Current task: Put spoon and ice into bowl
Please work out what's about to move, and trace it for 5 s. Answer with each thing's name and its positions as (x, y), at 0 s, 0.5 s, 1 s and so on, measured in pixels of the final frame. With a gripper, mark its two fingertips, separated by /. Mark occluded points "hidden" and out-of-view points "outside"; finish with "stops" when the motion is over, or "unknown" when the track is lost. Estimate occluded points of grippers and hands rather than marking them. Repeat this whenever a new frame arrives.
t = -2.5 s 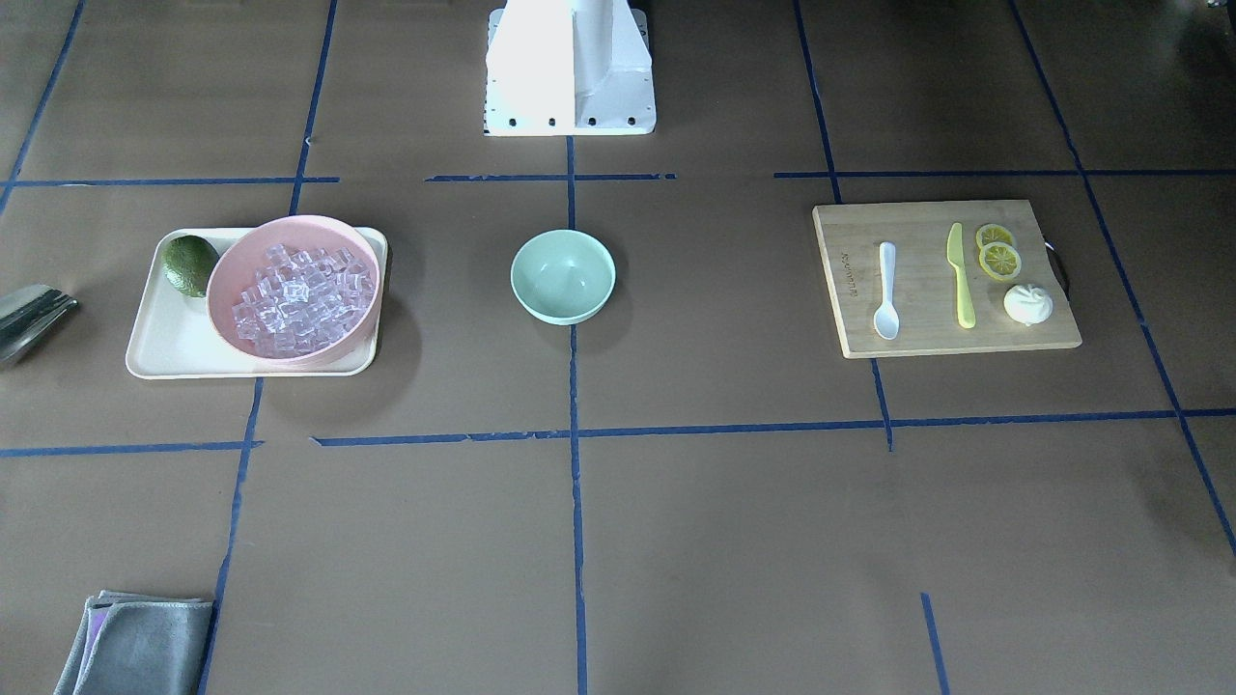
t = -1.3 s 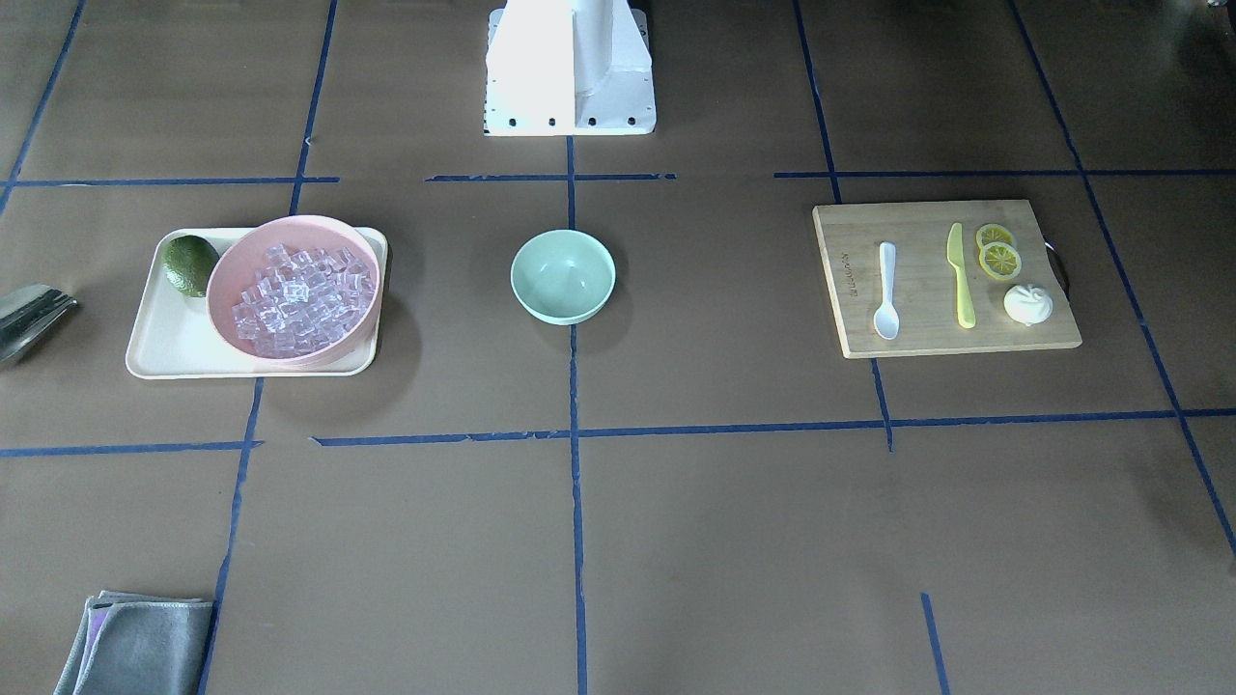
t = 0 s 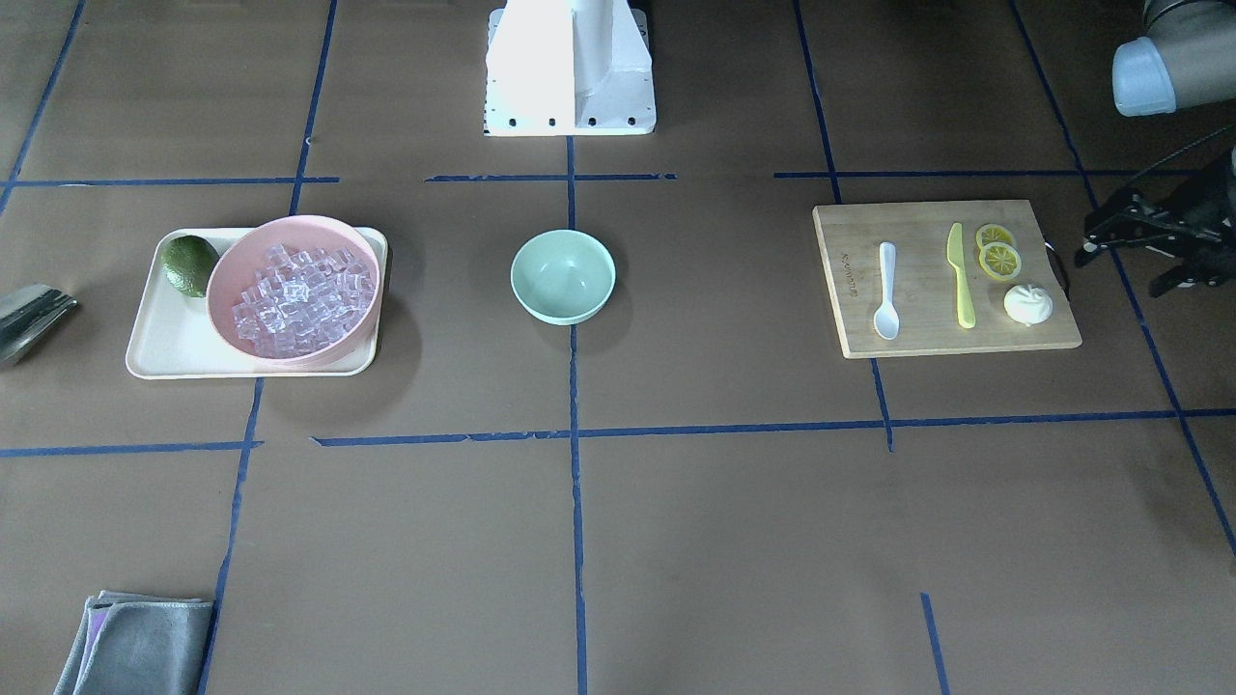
white plastic spoon: (886, 293) (886, 293) (886, 293) (886, 293) (886, 293) (863, 292) (817, 290) (771, 288) (683, 260) (598, 234) (586, 251)
robot's left gripper: (1122, 287)/(1052, 261) (998, 286)/(932, 267) (932, 284)/(871, 268) (914, 294)/(857, 279) (903, 296)/(867, 286) (891, 293)/(879, 290) (864, 298)/(852, 293) (774, 291)/(763, 284) (678, 264)/(667, 256) (609, 239)/(598, 231) (583, 255)/(569, 245)

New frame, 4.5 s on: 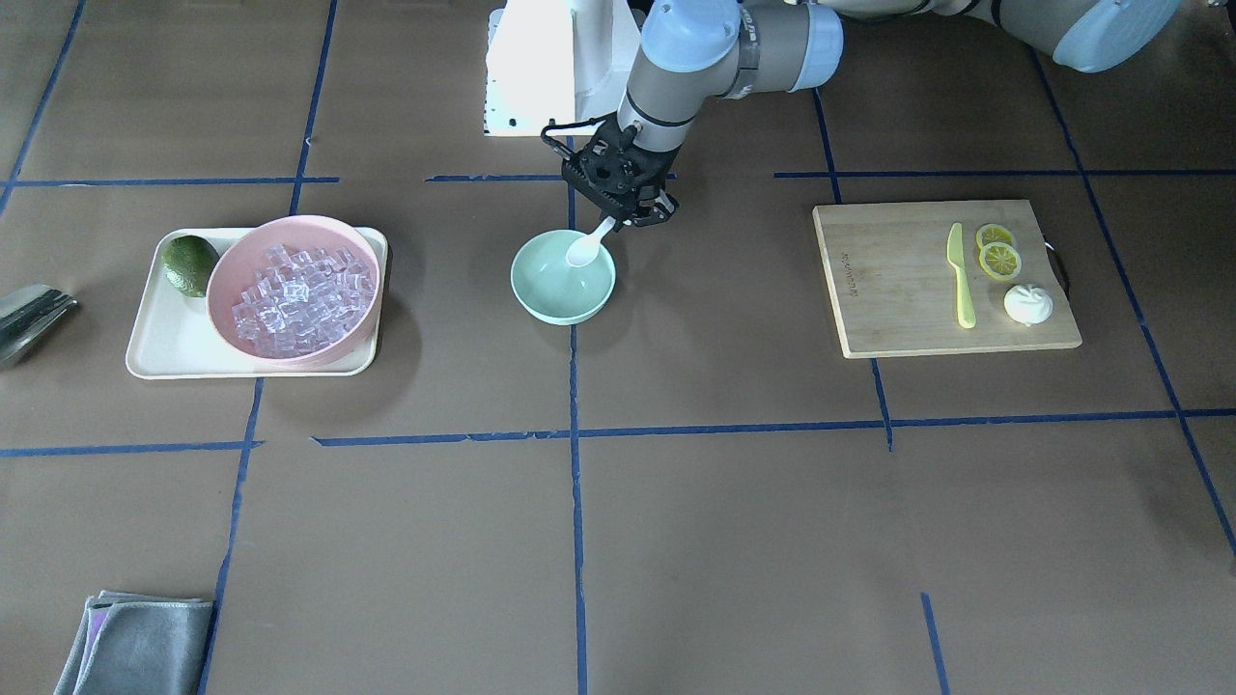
white plastic spoon: (599, 234) (587, 250) (575, 266) stops
robot's left gripper: (612, 239)/(601, 231) (583, 254)/(569, 244) (611, 270)/(555, 233) (727, 285)/(664, 251) (963, 279)/(884, 257) (1165, 256)/(1080, 252) outside/(1234, 231) outside stops
robot's right gripper: outside outside outside outside outside outside outside (54, 219)/outside (249, 246)/(166, 253) (325, 277)/(250, 285) (332, 291)/(263, 297)

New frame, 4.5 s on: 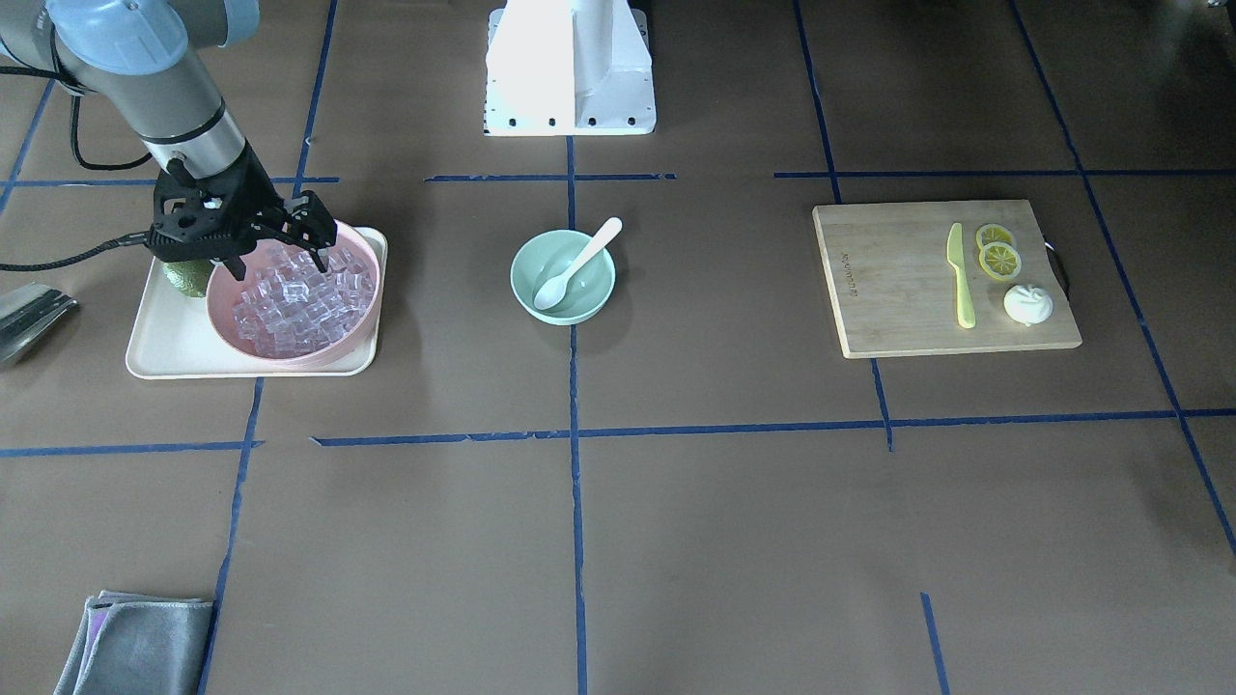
clear ice cube: (299, 291) (299, 291) (299, 291) (307, 290) (334, 287) (477, 284) (520, 283) (548, 283) (545, 288) stops
robot's right gripper: (325, 276)/(249, 283) (332, 290)/(263, 297) (323, 297)/(281, 301) (318, 296)/(296, 298) (372, 293)/(351, 293) (487, 295)/(467, 292) (550, 296)/(532, 291) (558, 295)/(540, 289) (558, 297)/(539, 290) (588, 294)/(526, 276) (587, 291)/(518, 277)

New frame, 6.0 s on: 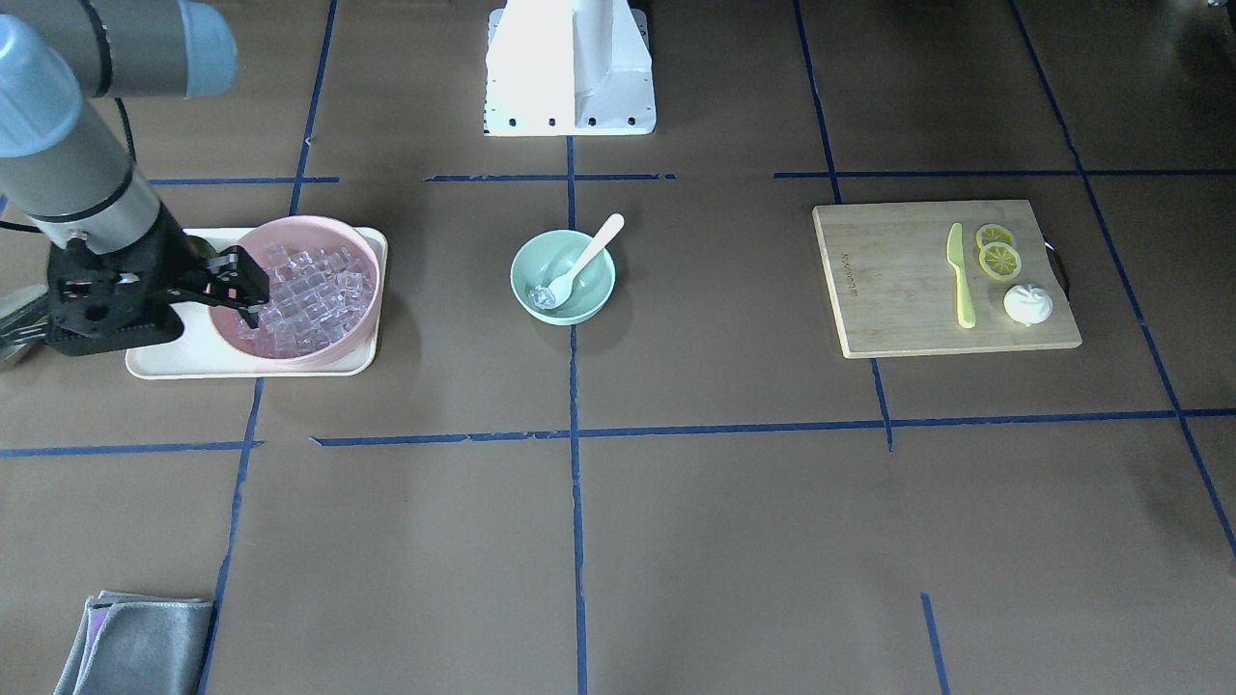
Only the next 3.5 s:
robot's right gripper: (256, 322)/(163, 335) (26, 293)/outside outside outside outside stops

